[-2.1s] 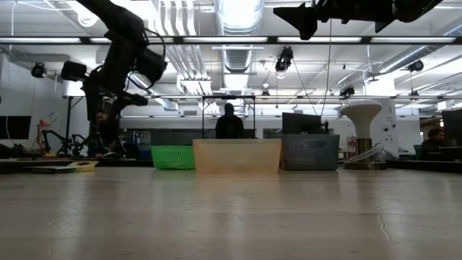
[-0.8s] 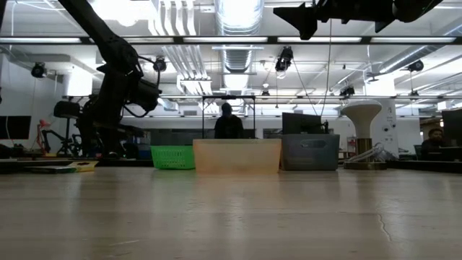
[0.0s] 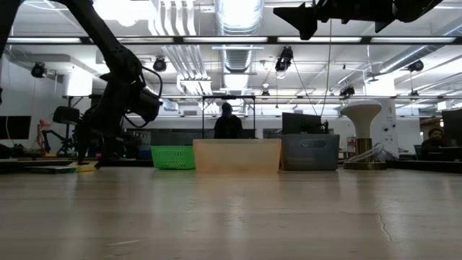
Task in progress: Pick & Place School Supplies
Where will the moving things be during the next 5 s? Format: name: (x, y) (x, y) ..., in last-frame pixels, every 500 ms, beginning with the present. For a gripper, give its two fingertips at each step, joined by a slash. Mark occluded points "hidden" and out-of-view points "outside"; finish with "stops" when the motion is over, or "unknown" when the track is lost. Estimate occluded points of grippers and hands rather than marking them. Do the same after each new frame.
yellow Crayola crayon box: (63, 168) (61, 169) (69, 167) (76, 165) (98, 150) (124, 132) (156, 118) (196, 109) (237, 101) (264, 96) (272, 95)
robot's left gripper: (81, 162)/(97, 166) (84, 165)/(92, 167) (88, 166)/(88, 166) (100, 159)/(101, 159) (112, 146)/(112, 146) (129, 119)/(129, 119) (158, 88)/(158, 88) (201, 68)/(202, 68) (238, 77)/(238, 77) (257, 80)/(257, 80) (263, 80)/(263, 79)

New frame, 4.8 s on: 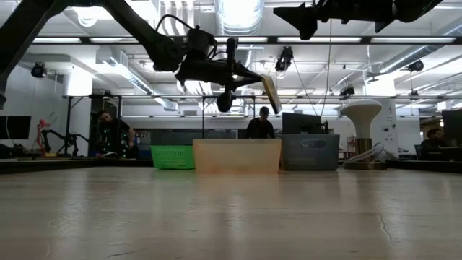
yellow Crayola crayon box: (271, 95) (272, 95) (272, 89) (272, 82) stops
robot's left gripper: (262, 80)/(262, 79) (263, 80)/(263, 79) (259, 67)/(259, 65) (258, 62)/(258, 61) stops
robot's right gripper: outside/(274, 11) outside/(274, 11) outside/(274, 11) outside/(274, 11) outside/(274, 11) outside/(274, 11) outside/(274, 11) outside/(274, 11) outside/(274, 11) outside/(274, 11) (277, 35)/(282, 50)

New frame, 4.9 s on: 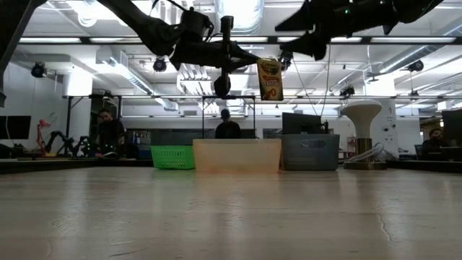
yellow Crayola crayon box: (270, 80) (271, 74) (271, 68) (274, 64) (274, 63) (274, 63) (274, 62) stops
robot's left gripper: (260, 60)/(260, 60) (260, 60)/(260, 60) (259, 49)/(259, 49) (260, 44)/(260, 44) (260, 43)/(260, 43) (260, 43)/(260, 43) (260, 43)/(260, 43) (260, 44)/(260, 44) (260, 44)/(260, 43) (261, 44)/(260, 43) (261, 48)/(261, 41)
robot's right gripper: (276, 28)/(279, 46) (285, 51)/(290, 60) (297, 50)/(295, 61) (297, 42)/(296, 62) (293, 44)/(291, 63) (277, 53)/(275, 66) (276, 53)/(273, 62) (276, 53)/(275, 55) stops

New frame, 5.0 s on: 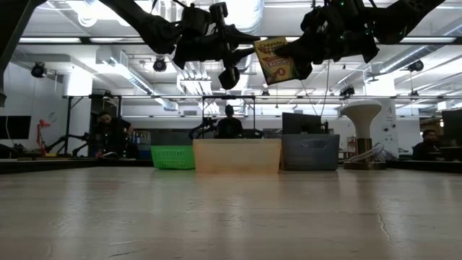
yellow Crayola crayon box: (277, 61) (277, 61) (277, 61) (277, 61) (277, 59) (279, 73) (282, 86) (294, 100) (296, 98) (302, 86) (297, 101)
robot's left gripper: (261, 48)/(261, 41) (262, 53)/(261, 36) (262, 56)/(260, 33) (262, 57)/(260, 31) (259, 58)/(257, 33) (257, 30)/(251, 8) (246, 7)/outside (246, 13)/outside stops
robot's right gripper: (276, 52)/(275, 54) (276, 52)/(275, 54) (276, 52)/(275, 54) (276, 52)/(275, 54) (276, 51)/(275, 53) (276, 52)/(275, 53) (280, 80)/(281, 81) (295, 97)/(296, 98) (298, 98)/(300, 100) (300, 78)/(301, 79) (294, 92)/(296, 93)

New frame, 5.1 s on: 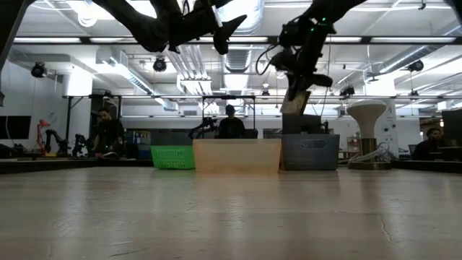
yellow Crayola crayon box: (295, 105) (292, 129) (295, 141) (298, 146) (301, 147) (302, 148) hidden hidden hidden hidden hidden
robot's left gripper: (246, 14)/outside (246, 14)/outside (246, 14)/outside (246, 14)/outside (246, 14)/outside (246, 14)/outside (246, 14)/outside (245, 12)/outside (230, 14)/outside (225, 16)/outside (208, 2)/outside
robot's right gripper: (292, 98)/(294, 99) (288, 124)/(290, 125) (289, 141)/(291, 141) (292, 142)/(294, 142) (293, 144)/(298, 145) (291, 142)/(299, 143) (288, 132)/(297, 133) (279, 95)/(285, 97) (278, 18)/(282, 22) outside outside

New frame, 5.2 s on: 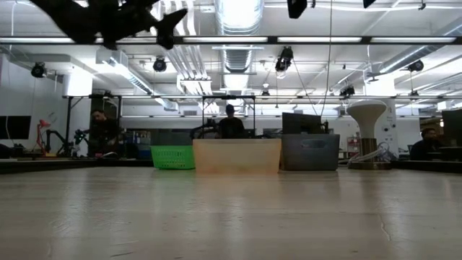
robot's left gripper: (191, 7)/outside (155, 40)/(143, 19) (141, 76)/(132, 56) (134, 75)/(123, 56) (123, 86)/(111, 66) (115, 80)/(100, 59) (108, 78)/(94, 55) (109, 73)/(94, 49) (110, 57)/(90, 33) (116, 74)/(100, 52) (115, 80)/(100, 57)
robot's right gripper: outside outside (300, 7)/(295, 16) (323, 28)/(317, 36) (337, 27)/(331, 37) (355, 20)/(349, 29) (368, 24)/(361, 35) (366, 31)/(360, 41) (366, 31)/(360, 41) (366, 31)/(360, 41) (364, 41)/(358, 52)

